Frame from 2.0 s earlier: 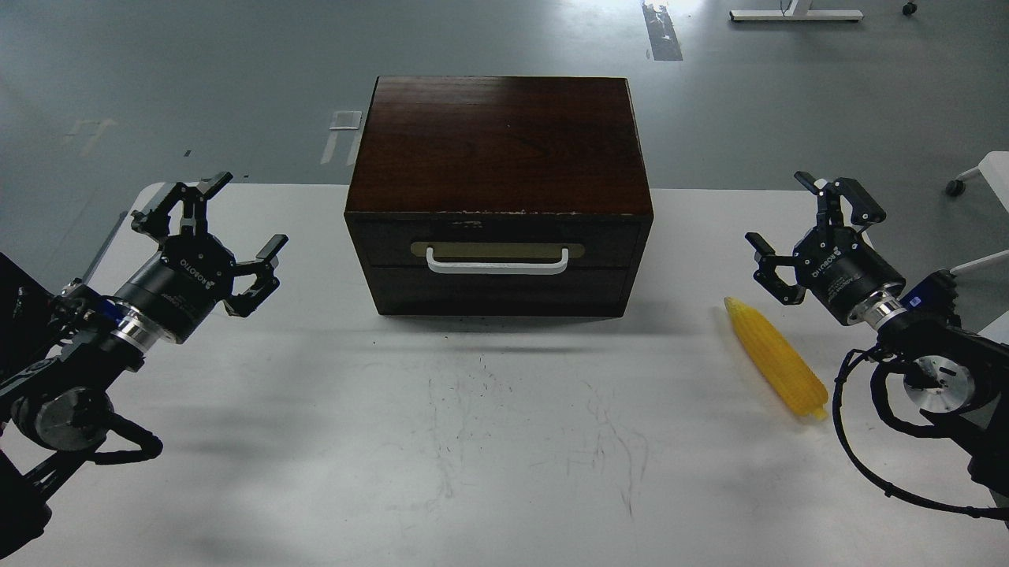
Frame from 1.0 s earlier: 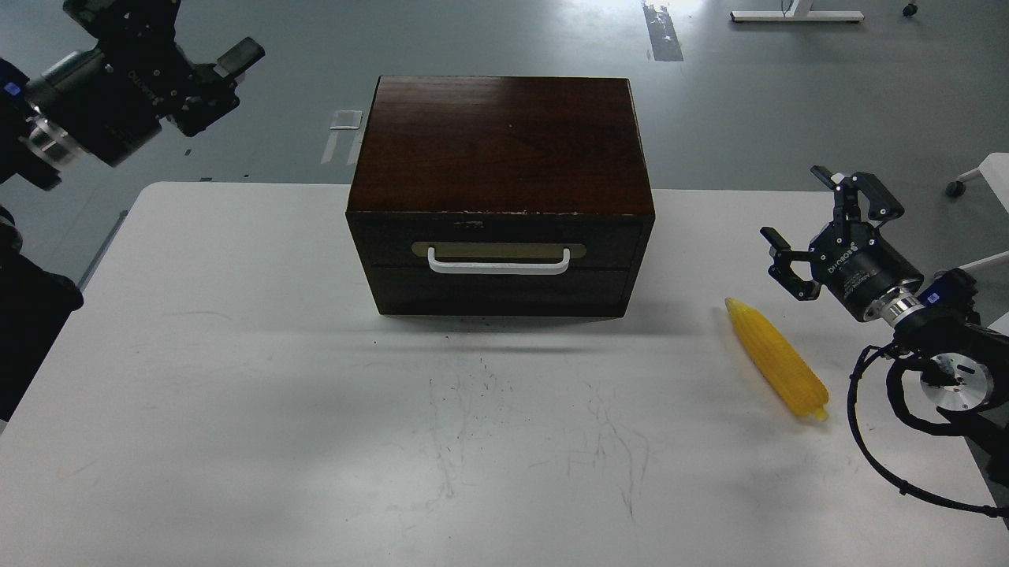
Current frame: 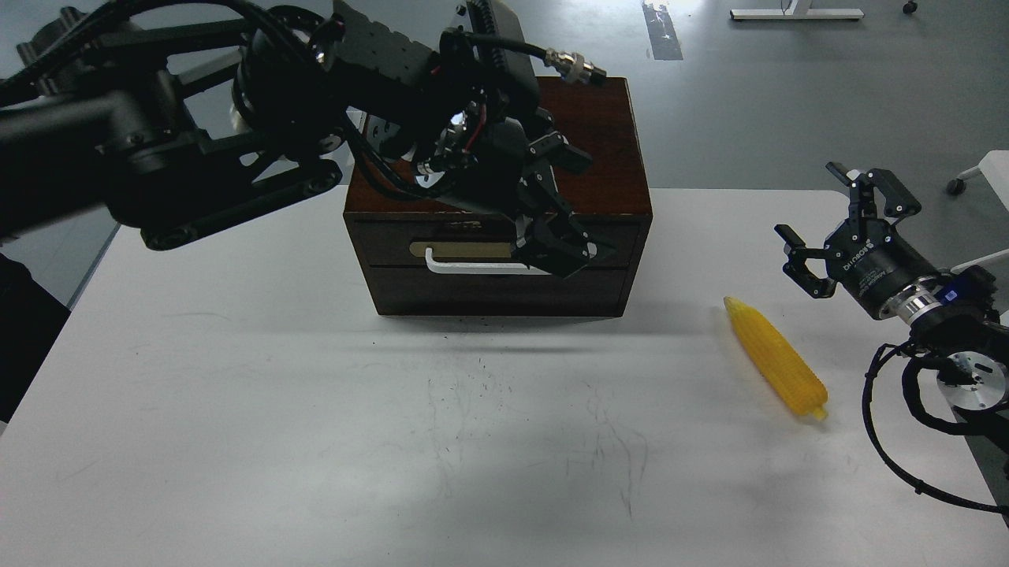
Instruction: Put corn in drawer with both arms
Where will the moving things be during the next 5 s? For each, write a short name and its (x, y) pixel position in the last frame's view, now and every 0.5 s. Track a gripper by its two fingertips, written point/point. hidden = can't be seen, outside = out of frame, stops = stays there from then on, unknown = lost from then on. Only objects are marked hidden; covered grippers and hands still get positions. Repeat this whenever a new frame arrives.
dark wooden drawer with white handle: (498, 243) (498, 243) (498, 243) (498, 243) (498, 243) (498, 243) (498, 243) (498, 247) (497, 263) (497, 287) (497, 293)
robot's left gripper: (613, 242)/(591, 163) (553, 302)/(547, 228) (520, 298)/(513, 229) (514, 305)/(508, 236) (519, 316)/(514, 246) (512, 319)/(507, 249) (505, 318)/(501, 249) (506, 333)/(504, 264) (508, 366)/(512, 293) (501, 405)/(510, 328) (500, 415)/(511, 338)
robot's right gripper: (839, 156)/(788, 213) (851, 149)/(799, 207) (857, 148)/(803, 205) (863, 145)/(808, 203) (863, 145)/(809, 203) (865, 144)/(811, 202) (865, 144)/(811, 202) (874, 143)/(819, 201) stops

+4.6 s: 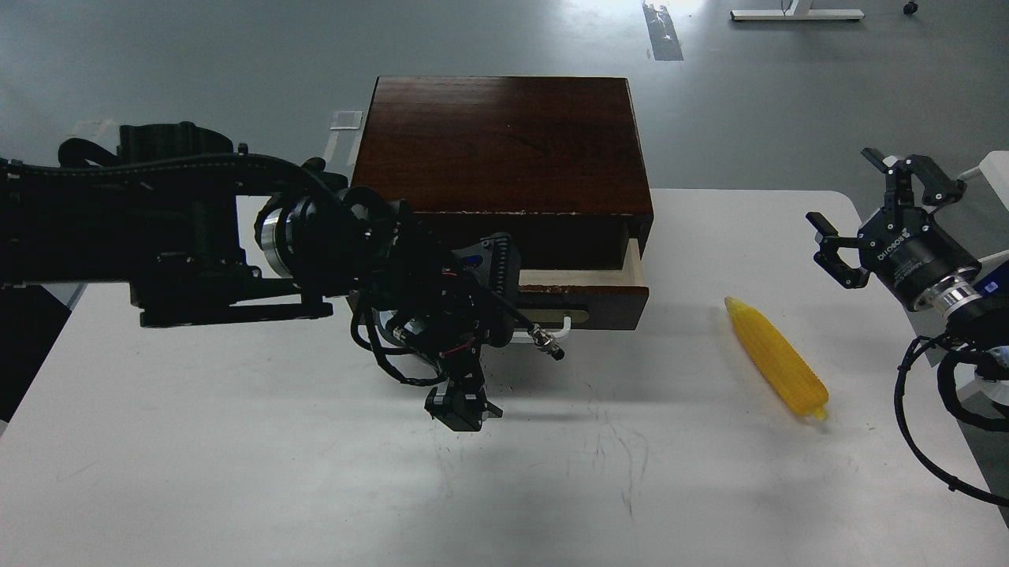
yellow corn cob: (777, 359) (777, 359) (777, 359) (777, 359) (777, 359) (777, 359) (777, 359) (777, 359) (779, 358) (710, 270) (617, 160)
robot's left gripper: (500, 412)/(509, 335) (497, 410)/(510, 334) (516, 382)/(529, 303) (575, 316)/(549, 245) (342, 40)/(355, 116) (178, 110)/(219, 182) (177, 132)/(229, 196) (177, 144)/(229, 206) (174, 141)/(226, 204) (176, 144)/(227, 207) (171, 136)/(224, 199)
robot's right gripper: (876, 142)/(821, 201) (879, 140)/(824, 200) (882, 139)/(826, 198) (897, 139)/(840, 199) (898, 141)/(842, 202) (860, 157)/(839, 220) (804, 270)/(842, 291) (772, 323)/(819, 323) (782, 352)/(789, 352) (776, 298)/(779, 298) (676, 102)/(680, 100)

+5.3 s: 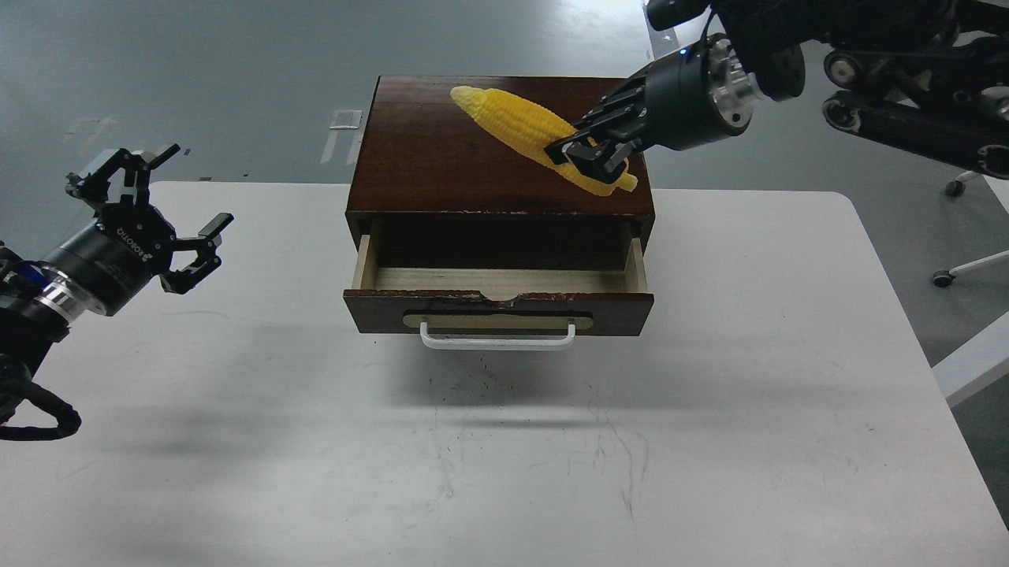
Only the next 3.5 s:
yellow corn cob: (544, 139) (491, 216) (482, 251) (489, 259) (494, 266) (500, 273) stops
robot's left gripper: (164, 135)/(218, 199) (159, 136)/(214, 200) (156, 136)/(211, 199) (156, 138)/(211, 201) (155, 135)/(211, 199) (159, 136)/(215, 200) (170, 146)/(225, 209) (187, 160)/(240, 221)
robot's right gripper: (543, 150)/(545, 146) (490, 234)/(491, 227) (501, 263)/(506, 239) (501, 273)/(508, 228) (489, 255)/(500, 197) (497, 20)/(551, 10) (767, 4)/(758, 67) (773, 124)/(745, 183)

